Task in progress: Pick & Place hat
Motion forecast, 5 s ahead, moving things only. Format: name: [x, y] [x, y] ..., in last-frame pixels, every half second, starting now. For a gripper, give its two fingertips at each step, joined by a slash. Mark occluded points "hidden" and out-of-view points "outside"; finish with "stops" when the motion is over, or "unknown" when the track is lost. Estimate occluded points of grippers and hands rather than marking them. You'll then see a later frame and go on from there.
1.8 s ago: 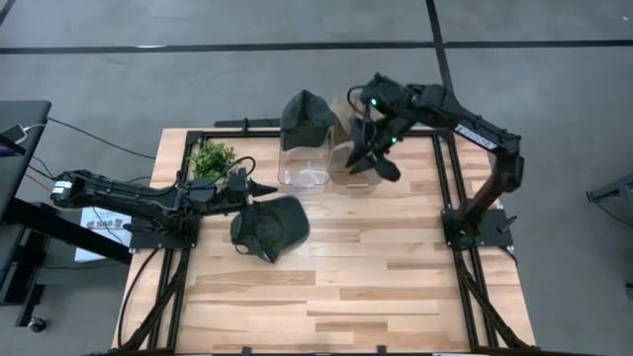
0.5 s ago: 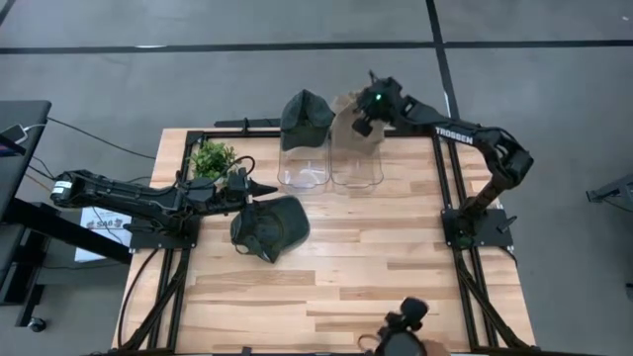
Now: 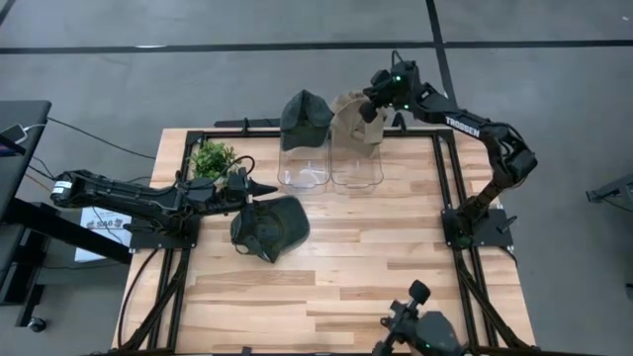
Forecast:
dark green baseball cap: [270, 228] [270, 228] [270, 228] [270, 228] [270, 228] [270, 228] [279, 227] [294, 225] [310, 223] [317, 223] [321, 223]
robot's left gripper: [278, 190]/[280, 200] [278, 190]/[280, 200] [278, 189]/[280, 200] [278, 189]/[280, 199] [278, 189]/[280, 199] [278, 189]/[280, 199] [278, 189]/[280, 199] [278, 189]/[280, 200] [280, 208]/[279, 220] [294, 224]/[292, 236] [293, 225]/[293, 238]
robot's right gripper: [363, 92]/[363, 91] [359, 117]/[359, 117] [360, 200]/[360, 200] [340, 217]/[340, 217] [317, 235]/[316, 230] [304, 241]/[302, 232] [299, 234]/[299, 233] [314, 241]/[314, 241] [342, 254]/[342, 254] [341, 260]/[341, 260] [347, 260]/[347, 260]

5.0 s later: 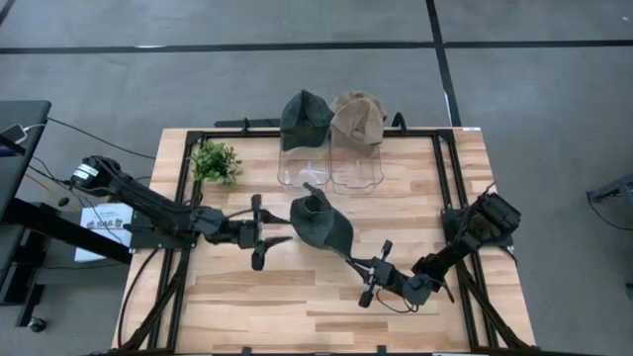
dark green baseball cap: [321, 223] [302, 239] [302, 241] [310, 229] [331, 207] [340, 199] [337, 199] [331, 204] stops
robot's left gripper: [293, 225]/[293, 238] [285, 183]/[290, 194] [310, 188]/[313, 194] [306, 195]/[309, 201] [281, 170]/[286, 176] [297, 177]/[300, 184] [303, 174]/[304, 178] [294, 181]/[296, 184] [294, 185]/[296, 188] [293, 189]/[295, 193] [290, 191]/[293, 196]
robot's right gripper: [347, 260]/[347, 260] [337, 270]/[337, 270] [327, 270]/[327, 270] [333, 261]/[333, 261] [345, 243]/[345, 243] [352, 232]/[352, 232] [350, 230]/[350, 230] [345, 237]/[345, 237] stops

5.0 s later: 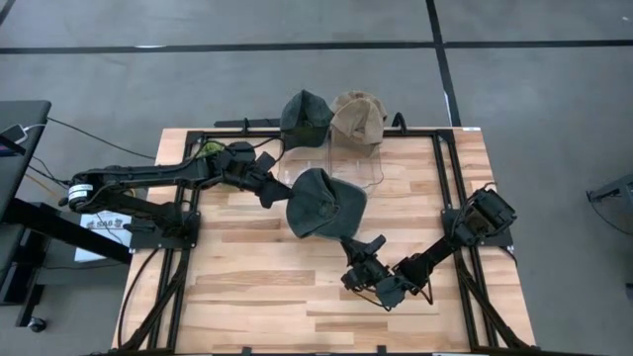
dark green baseball cap: [326, 205] [322, 200] [318, 196] [314, 188] [309, 168] [305, 147] [299, 145] [295, 142] [297, 148] [300, 156] [300, 153]
robot's left gripper: [290, 191]/[293, 196] [291, 194]/[294, 199] [293, 195]/[293, 196] [293, 188]/[293, 189] [297, 174]/[297, 175] [297, 145]/[297, 147] [289, 140]/[290, 142] [288, 134]/[288, 136] [292, 147]/[293, 148] stops
robot's right gripper: [341, 237]/[341, 237] [337, 235]/[337, 235] [335, 233]/[336, 232] [333, 230]/[336, 225] [336, 239]/[343, 229] [346, 250]/[352, 242] [361, 232]/[370, 222] [351, 254]/[348, 241] [351, 220]/[350, 208] [354, 212]/[354, 200] [356, 215]/[356, 203]

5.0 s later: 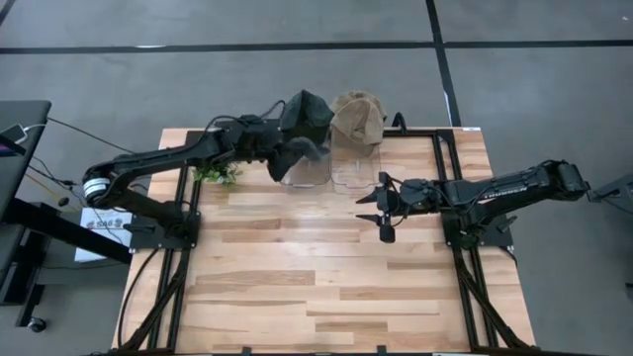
black floor fan: hidden hidden hidden hidden hidden hidden hidden [51, 41] [124, 24] [216, 26] [321, 20]
robot's left gripper: [289, 148]/[290, 149] [296, 138]/[297, 140] [297, 139]/[298, 141] [300, 142]/[300, 144] [300, 138]/[301, 140] [302, 131]/[303, 133] [296, 121]/[299, 127] [291, 103]/[295, 109] [298, 118]/[300, 122] [301, 121]/[303, 125] [301, 121]/[303, 127]

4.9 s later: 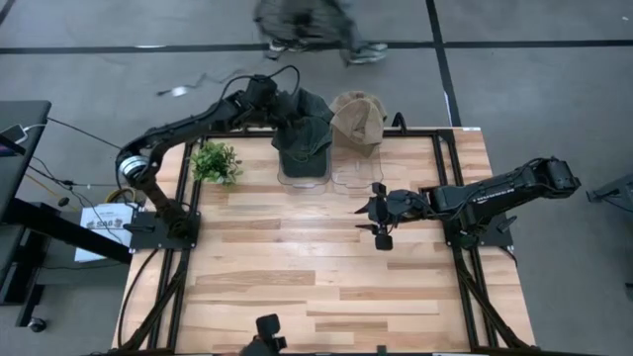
black floor fan: [302, 20] [400, 21] [498, 23] [574, 27] [623, 32] hidden hidden hidden hidden hidden hidden
robot's left gripper: [300, 119]/[303, 126] [304, 119]/[306, 125] [306, 116]/[308, 122] [303, 117]/[305, 122] [300, 122]/[302, 127] [304, 119]/[304, 119] [304, 119]/[305, 121] [298, 131]/[301, 137] [267, 136]/[273, 139] [265, 136]/[270, 139] [269, 140]/[274, 142]

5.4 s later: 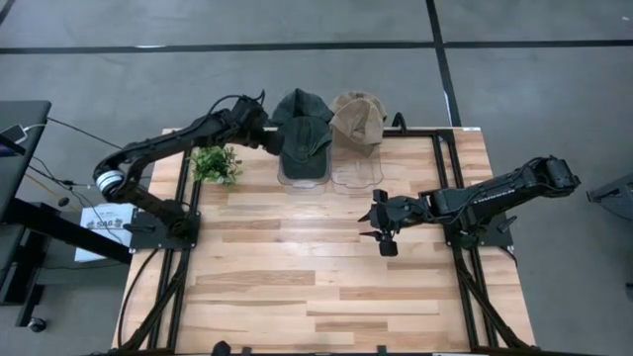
dark green baseball cap: [304, 148] [304, 148] [305, 147] [305, 143] [303, 138] [301, 134] stops
robot's left gripper: [271, 139]/[275, 142] [275, 142]/[279, 144] [280, 139]/[281, 140] [280, 135]/[280, 135] [277, 129]/[278, 129] [274, 122]/[274, 122] [272, 117]/[273, 117] [268, 119]/[273, 121] [279, 110]/[284, 113] [315, 154]/[316, 159] [307, 154]/[307, 154]

